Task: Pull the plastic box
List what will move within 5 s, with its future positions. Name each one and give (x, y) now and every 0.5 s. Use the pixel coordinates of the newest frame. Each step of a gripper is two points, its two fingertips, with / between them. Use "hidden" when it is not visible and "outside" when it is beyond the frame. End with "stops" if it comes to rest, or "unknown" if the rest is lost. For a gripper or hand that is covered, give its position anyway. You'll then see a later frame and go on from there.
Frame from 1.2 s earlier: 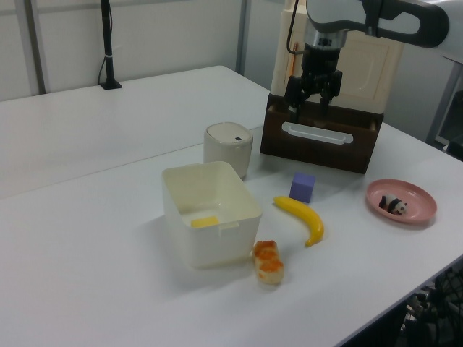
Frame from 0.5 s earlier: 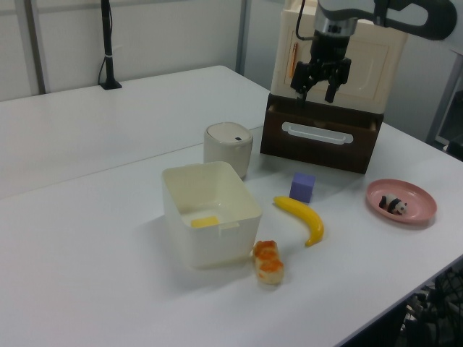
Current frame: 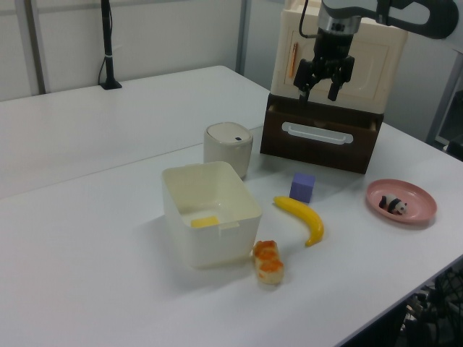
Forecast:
gripper: (331, 100)/(304, 105) (329, 103)/(301, 108) (325, 104)/(298, 109) (309, 101)/(282, 107) (281, 102)/(269, 116) (250, 120)/(253, 138) (228, 155)/(239, 174) (227, 169)/(240, 187) (227, 177)/(240, 195) (224, 182)/(235, 202) (224, 184)/(232, 206)

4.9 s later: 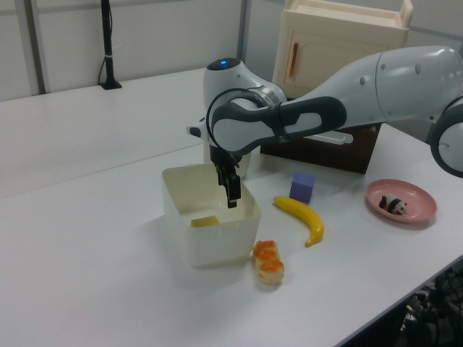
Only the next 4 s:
white plastic box: (211, 214) (211, 214) (213, 212) (230, 208) (236, 207) stops
gripper: (223, 185)/(232, 206) (226, 185)/(235, 206) (235, 184)/(246, 205) (251, 179)/(265, 198) (257, 175)/(269, 194) (261, 150)/(253, 170) (289, 119)/(265, 131) (312, 111)/(282, 117) (320, 108)/(290, 111)

